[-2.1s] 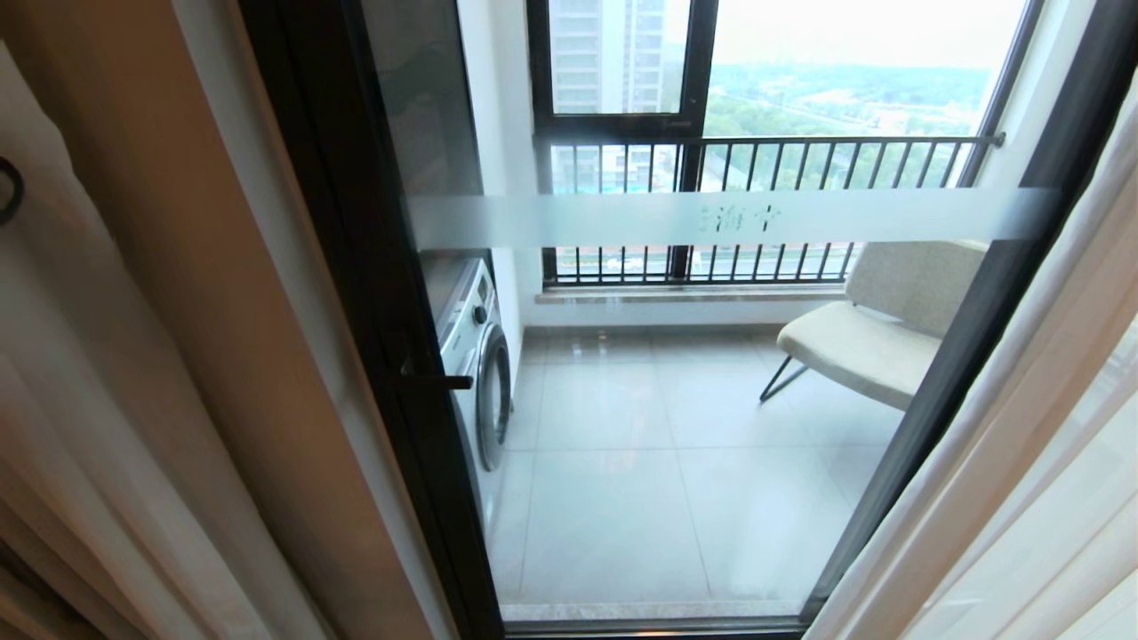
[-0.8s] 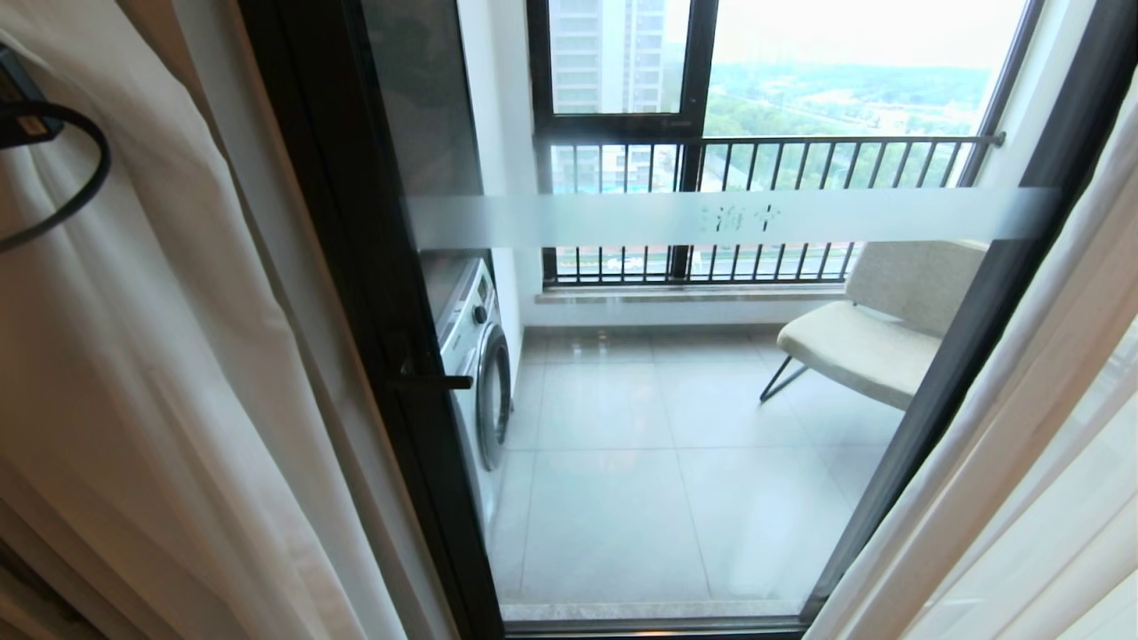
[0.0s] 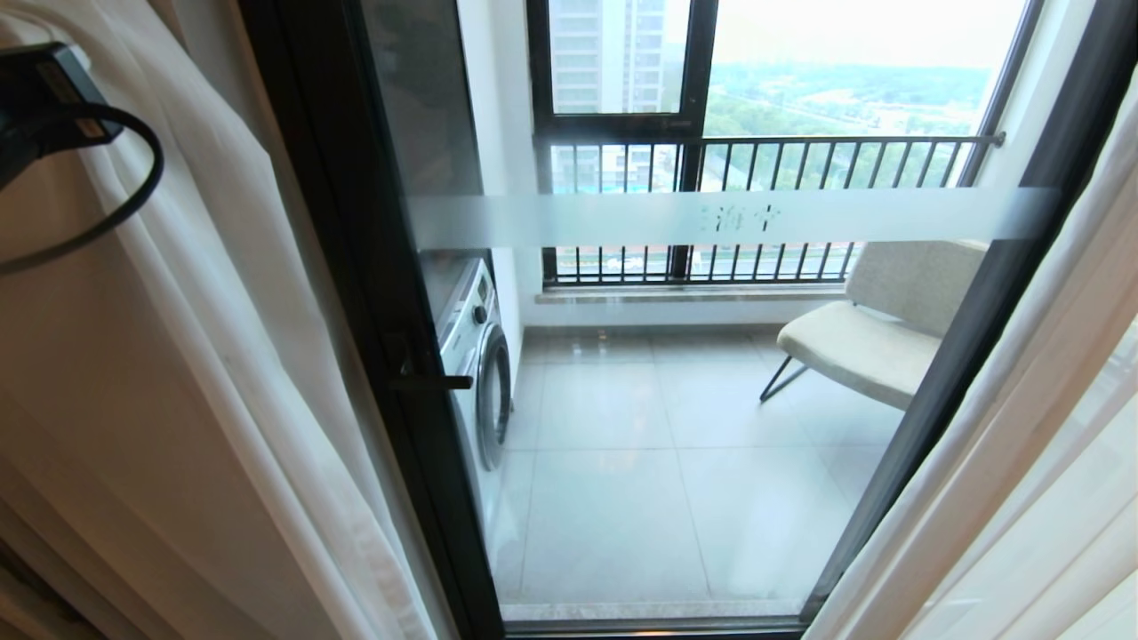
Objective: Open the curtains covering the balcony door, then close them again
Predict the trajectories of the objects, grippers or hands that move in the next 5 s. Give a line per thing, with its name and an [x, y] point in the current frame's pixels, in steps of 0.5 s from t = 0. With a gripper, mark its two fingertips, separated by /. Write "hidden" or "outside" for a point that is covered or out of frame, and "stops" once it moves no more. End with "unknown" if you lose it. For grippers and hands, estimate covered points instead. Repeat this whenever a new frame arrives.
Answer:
sheer white curtain panel: [162, 352] [158, 352] [151, 354] [148, 356] [156, 359] [158, 359] [158, 359] [158, 359] [160, 359] [159, 363] [142, 380]
left gripper: [96, 55]/[89, 50] [105, 67]/[97, 62] [111, 75]/[104, 70] [115, 76]/[108, 71] stops

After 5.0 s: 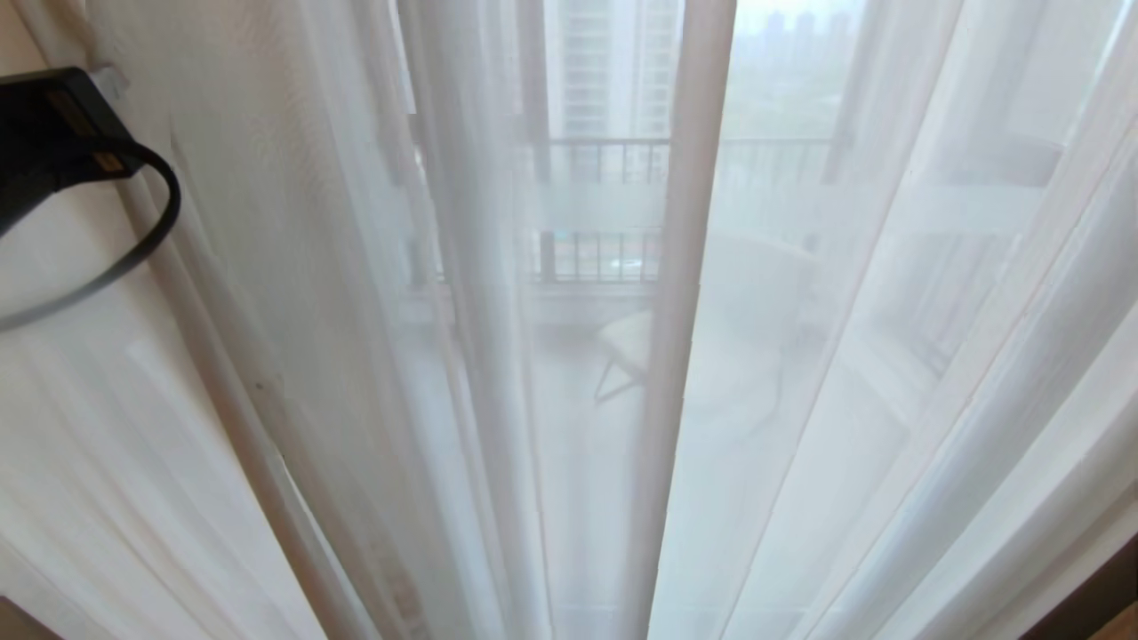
sheer white curtain panel: [142, 380] [146, 380] [151, 373] [181, 360] [227, 343] [286, 326] [340, 314] [370, 308] [363, 314] [299, 331] [238, 353]
left gripper: [123, 76]/[116, 69] [128, 76]/[121, 69] [110, 41]/[103, 34] [170, 8]/[163, 2] outside outside outside [723, 27]/[716, 21] outside outside [251, 27]/[242, 20]

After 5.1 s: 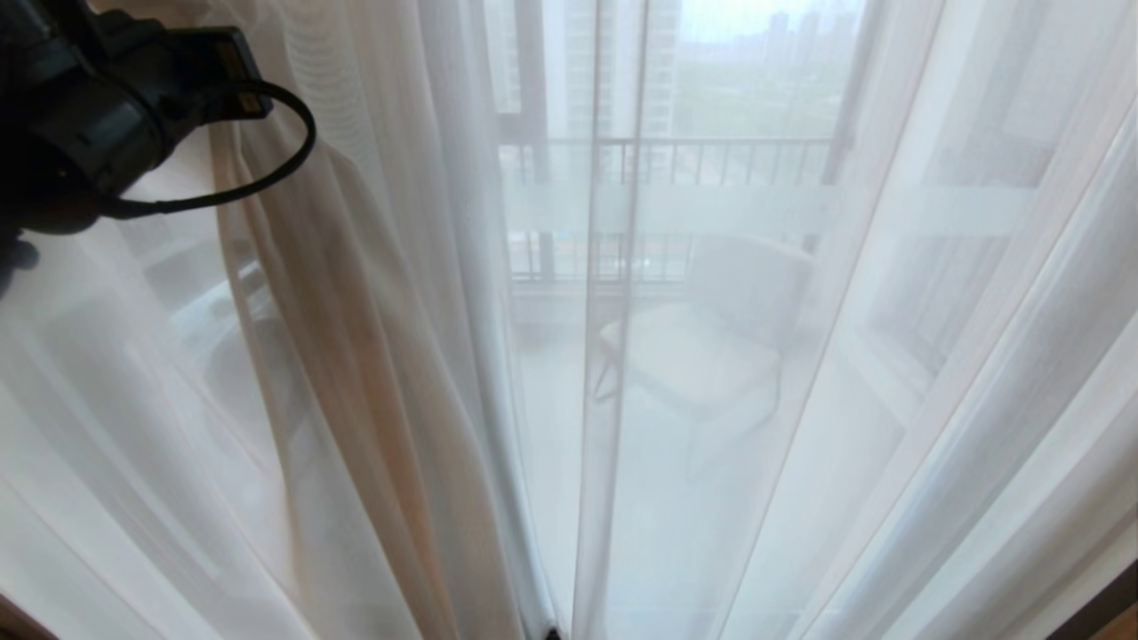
sheer white curtain panel: [222, 359] [191, 349] [175, 360] [176, 351] stops
left gripper: [251, 27]/[242, 20] [224, 40]/[208, 33] [213, 64]/[188, 67] [169, 113]/[152, 104] [87, 184]/[74, 167] outside outside [9, 462]/[2, 448] [87, 583]/[80, 567] outside outside

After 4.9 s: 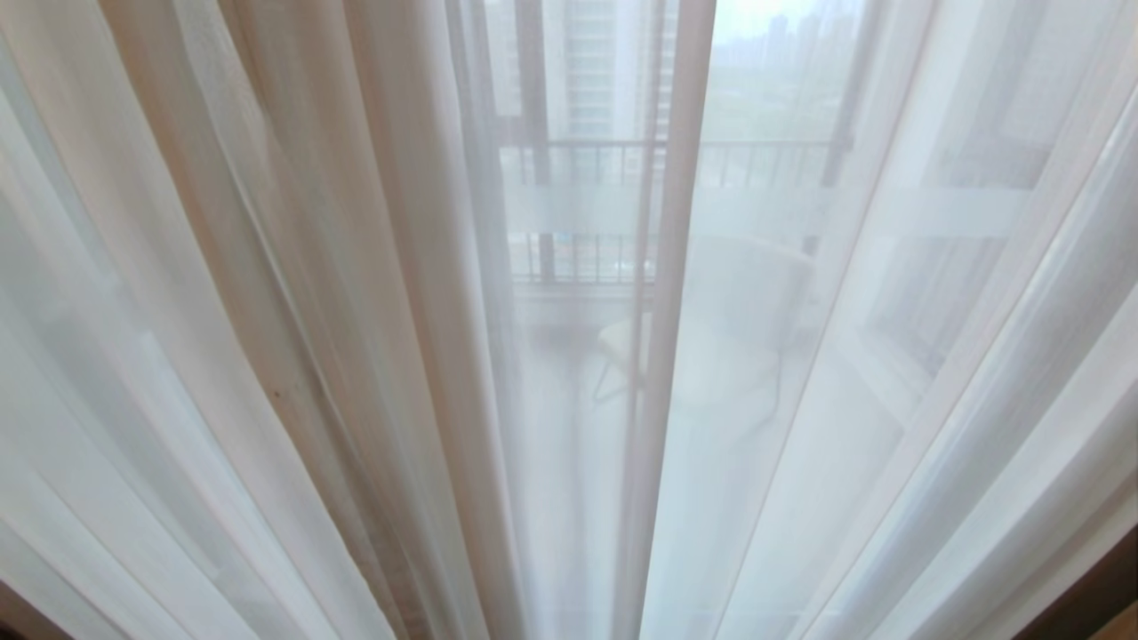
sheer white curtain panel: [178, 345] [178, 345] [178, 345] [178, 345] [181, 343] [186, 341] [191, 338] [234, 321] [285, 308] [337, 305] [396, 300]

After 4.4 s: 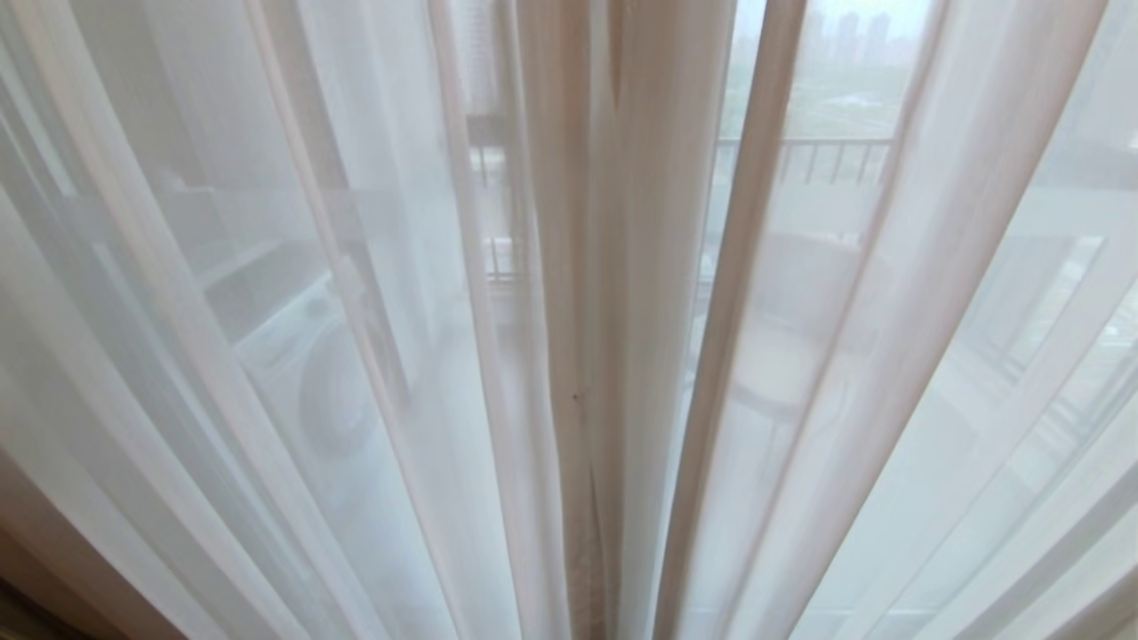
sheer white curtain panel: [325, 306] [384, 301] [442, 295] [509, 296] [562, 301] [594, 307] [604, 308] [610, 308] stops

